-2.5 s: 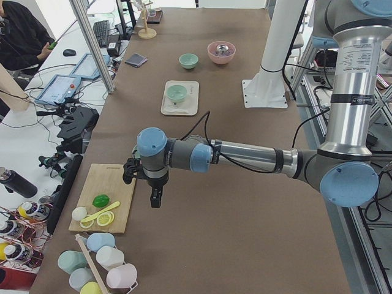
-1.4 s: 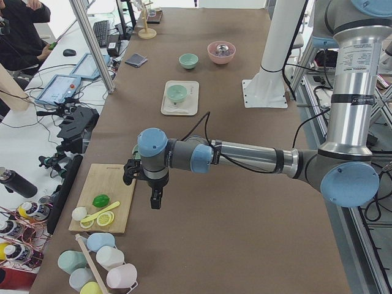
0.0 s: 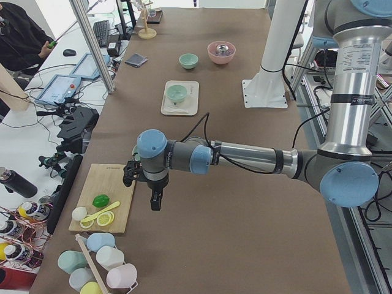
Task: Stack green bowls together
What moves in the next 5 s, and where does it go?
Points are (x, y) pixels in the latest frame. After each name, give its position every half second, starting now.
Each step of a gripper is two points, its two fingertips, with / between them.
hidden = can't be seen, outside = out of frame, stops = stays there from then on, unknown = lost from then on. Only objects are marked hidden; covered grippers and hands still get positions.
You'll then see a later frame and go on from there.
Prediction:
robot's left gripper: (158, 206)/(162, 185) (158, 205)/(161, 184) (158, 205)/(161, 184) (158, 205)/(161, 184) (158, 204)/(161, 183) (156, 201)/(159, 180) (151, 190)/(155, 171) (142, 181)/(146, 163) (144, 169)/(147, 153) (144, 165)/(147, 151) (143, 165)/(146, 155)
robot's right gripper: (196, 7)/(196, 3) (196, 7)/(195, 3) (196, 7)/(195, 3) (196, 7)/(196, 3) (196, 7)/(196, 2) (196, 7)/(195, 2) (193, 8)/(193, 3) (184, 16)/(185, 11) (178, 22)/(179, 17) (177, 28)/(179, 23) (177, 30)/(179, 24)

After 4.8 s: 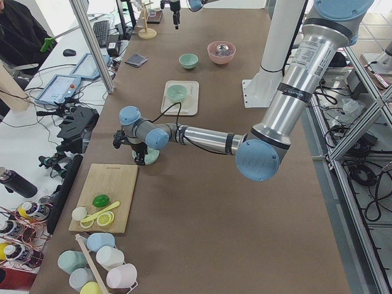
green bowl: (146, 154) (146, 154) (146, 154) (146, 154) (146, 154) (144, 151) (143, 147) (142, 139) (141, 126) (140, 113) (140, 113)
robot's left gripper: (144, 165)/(146, 154) (144, 166)/(146, 157) (143, 168)/(146, 160) (144, 167)/(146, 161) (144, 166)/(145, 161) (144, 166)/(145, 161) (143, 160)/(143, 160) (138, 149)/(139, 148) (139, 129)/(139, 129) (140, 122)/(140, 122) (140, 121)/(140, 121)
robot's right gripper: (177, 29)/(178, 24) (177, 30)/(179, 25) (177, 30)/(178, 25) (177, 30)/(178, 25) (177, 30)/(178, 25) (177, 30)/(178, 25) (177, 30)/(178, 25) (177, 32)/(178, 26) (179, 45)/(179, 39) (184, 55)/(184, 49) (187, 58)/(187, 52)

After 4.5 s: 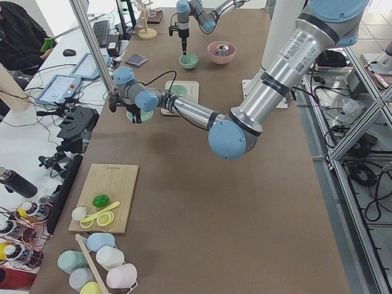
green bowl: (140, 113) (140, 113) (140, 112) (140, 111) (147, 104) (153, 96) (161, 91) (170, 85) (172, 87) stops
green bowl: (189, 61) (188, 61) (188, 61) (188, 62) (185, 59) (181, 56) stops
robot's left gripper: (140, 122)/(140, 122) (140, 121)/(140, 121) (140, 121)/(140, 121) (140, 121)/(140, 120) (142, 116)/(142, 115) (154, 105)/(154, 104) (163, 90)/(163, 89) (171, 92)/(171, 92) (174, 93)/(174, 93) stops
robot's right gripper: (184, 55)/(185, 49) (187, 58)/(187, 52) (188, 56)/(188, 55) (188, 56)/(188, 56) (184, 52)/(184, 52) (182, 51)/(182, 50) stops

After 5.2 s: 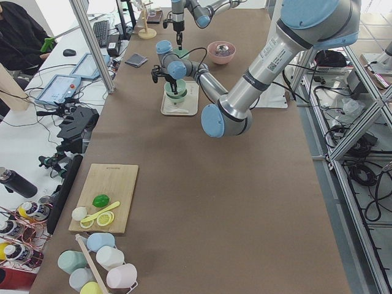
robot's left gripper: (176, 94)/(176, 94) (177, 96)/(177, 95) (176, 97)/(176, 97) (176, 97)/(176, 97) (176, 97)/(176, 97) (176, 98)/(176, 97) (176, 98)/(176, 98) (176, 98)/(176, 97) (175, 99)/(175, 98) (175, 99)/(175, 96) (172, 99)/(171, 87)

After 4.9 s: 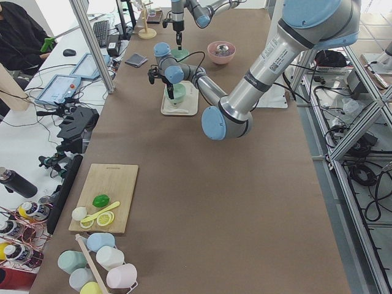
green bowl: (179, 56) (177, 57) (172, 63) (173, 68) (175, 73) (178, 78) (178, 82) (177, 85) (177, 87) stops
robot's left gripper: (173, 99)/(173, 88) (169, 98)/(168, 86) (167, 106)/(168, 93) (167, 108)/(168, 95) stops
robot's right gripper: (179, 50)/(179, 50) (176, 51)/(176, 51) (171, 56)/(171, 56) (172, 63)/(172, 63) (176, 71)/(176, 70) (177, 74)/(177, 74) (176, 76)/(176, 75) (175, 77)/(175, 77) (175, 79)/(175, 79) stops

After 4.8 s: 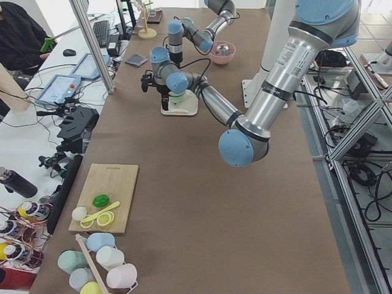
robot's right gripper: (176, 80)/(176, 80) (176, 81)/(176, 80) (175, 81)/(175, 81) (175, 81)/(175, 81) (175, 82)/(175, 81) (175, 82)/(175, 82) (175, 82)/(175, 82) (175, 83)/(175, 82) (175, 83)/(175, 82) (174, 84)/(175, 79) (171, 77)/(173, 71)

